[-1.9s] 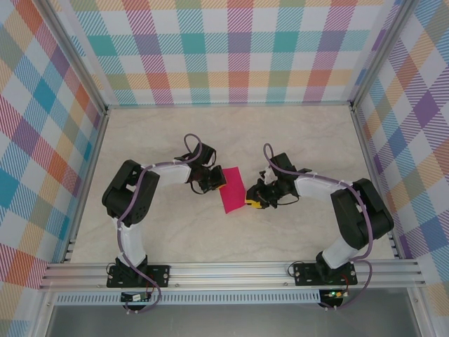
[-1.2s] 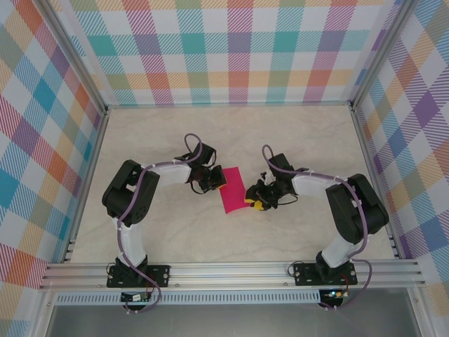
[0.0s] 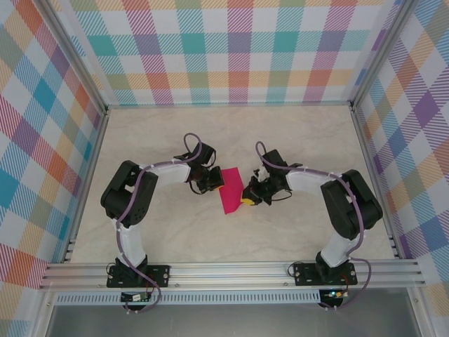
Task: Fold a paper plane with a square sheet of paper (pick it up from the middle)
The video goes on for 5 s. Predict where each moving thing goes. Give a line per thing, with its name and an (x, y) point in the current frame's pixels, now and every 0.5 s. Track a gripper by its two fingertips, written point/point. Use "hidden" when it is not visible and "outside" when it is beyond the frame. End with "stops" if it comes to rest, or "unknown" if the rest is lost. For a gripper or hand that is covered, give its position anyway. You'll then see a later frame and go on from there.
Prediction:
robot's left gripper: (222, 186)/(222, 185) (221, 186)/(222, 186) (220, 182)/(220, 182) (219, 184)/(219, 183) (219, 184)/(219, 183) (219, 184)/(219, 184) (219, 184)/(219, 184) (219, 184)/(219, 184) (219, 184)/(219, 184) (219, 184)/(219, 184) (212, 179)/(213, 179)
robot's right gripper: (241, 201)/(242, 201) (230, 195)/(231, 195) (228, 197)/(229, 197) (226, 196)/(227, 197) (226, 197)/(227, 197) (226, 197)/(227, 197) (225, 195)/(226, 195) (226, 196)/(226, 196) (227, 197)/(228, 197) (227, 197)/(228, 197) (223, 195)/(228, 197)

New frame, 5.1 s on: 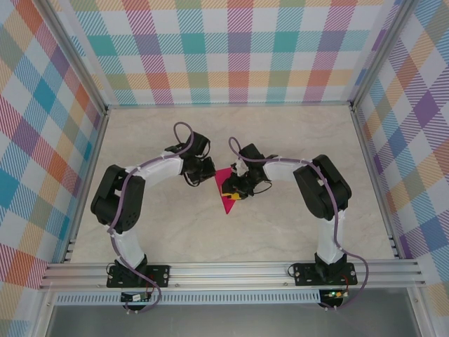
robot's left gripper: (210, 176)/(212, 175) (213, 181)/(213, 180) (222, 184)/(222, 184) (223, 195)/(223, 194) stops
robot's right gripper: (222, 195)/(229, 197) (223, 195)/(228, 197) (227, 198)/(228, 198) (227, 198)/(228, 198) (227, 198)/(228, 198) (231, 197)/(231, 197) (239, 185)/(239, 185) (237, 187)/(238, 187) (247, 180)/(247, 180) (229, 199)/(230, 199) (226, 204)/(227, 205)

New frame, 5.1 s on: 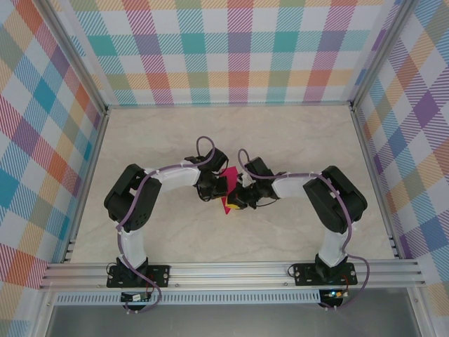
robot's left gripper: (221, 196)/(221, 196) (221, 196)/(221, 196) (221, 196)/(221, 196) (221, 196)/(221, 196) (221, 196)/(221, 196) (225, 189)/(226, 189) (232, 198)/(232, 198) (232, 199)/(233, 199) (232, 203)/(232, 202) (229, 210)/(229, 210) (234, 198)/(235, 198)
robot's right gripper: (226, 205)/(226, 205) (226, 208)/(226, 208) (225, 210)/(226, 210) (233, 197)/(233, 198) stops

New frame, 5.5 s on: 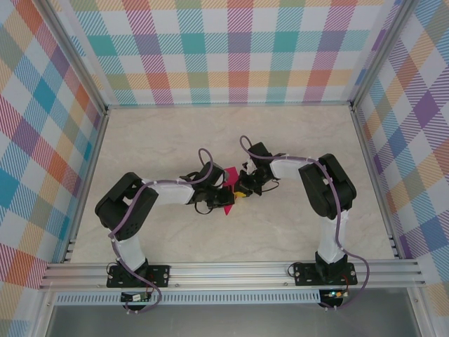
red paper sheet: (227, 186) (227, 186) (227, 186) (227, 186) (227, 187) (227, 187) (227, 187) (227, 187) (227, 187) (231, 177) (236, 172)
robot's left gripper: (234, 203)/(234, 203) (230, 211)/(231, 211) (225, 219)/(225, 219) (227, 192)/(227, 192) (223, 194)/(223, 194) (222, 195)/(222, 195) (222, 195)/(222, 195) (220, 196)/(221, 196) (220, 195)/(220, 195) (205, 183)/(219, 180) (198, 175)/(220, 170)
robot's right gripper: (234, 195)/(234, 195) (234, 195)/(234, 195) (233, 195)/(234, 195) (233, 185)/(237, 188) (240, 182)/(247, 187) (237, 183)/(243, 187) (236, 185)/(242, 190) (234, 187)/(240, 191) (231, 188)/(234, 190) (237, 180)/(238, 180) (240, 169)/(240, 169)

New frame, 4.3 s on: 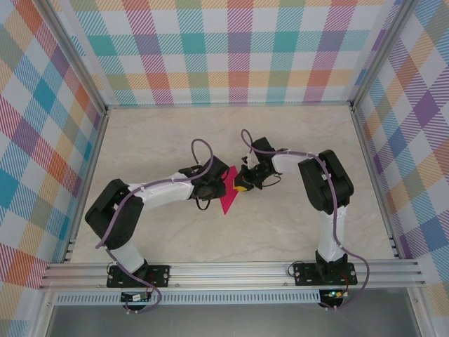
red paper sheet: (227, 186) (236, 168) (238, 176) (239, 180) (239, 182) (240, 185) (244, 187) (246, 191) (248, 190) stops
robot's left gripper: (214, 191)/(220, 190) (198, 173)/(217, 168) (201, 185)/(222, 186) (218, 183)/(233, 193) (226, 186)/(231, 190) (229, 190)/(231, 192) (233, 196)/(235, 197) (238, 197)/(239, 198) (241, 198)/(241, 198) (242, 199)/(242, 199) (239, 197)/(243, 199)
robot's right gripper: (234, 188)/(234, 188) (240, 166)/(241, 166) (237, 173)/(238, 174) (238, 176)/(238, 177) (237, 177)/(239, 179) (235, 175)/(241, 182) (246, 169)/(256, 180) (243, 179)/(251, 186) (245, 185)/(253, 191) stops

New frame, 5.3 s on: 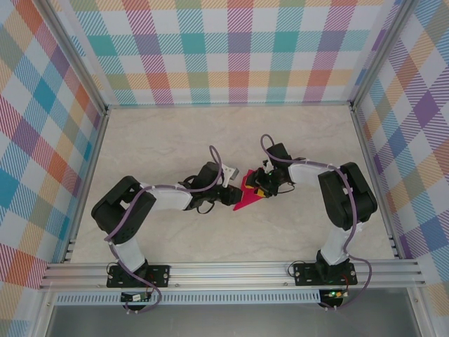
robot's right gripper: (247, 187)/(256, 192) (249, 187)/(256, 193) (250, 188)/(256, 193) (250, 189)/(256, 194) (251, 191)/(256, 195) (252, 192)/(256, 195) (252, 192)/(256, 195) (252, 192)/(256, 196) (251, 189)/(256, 193) (250, 178)/(251, 179) (247, 189)/(247, 189)

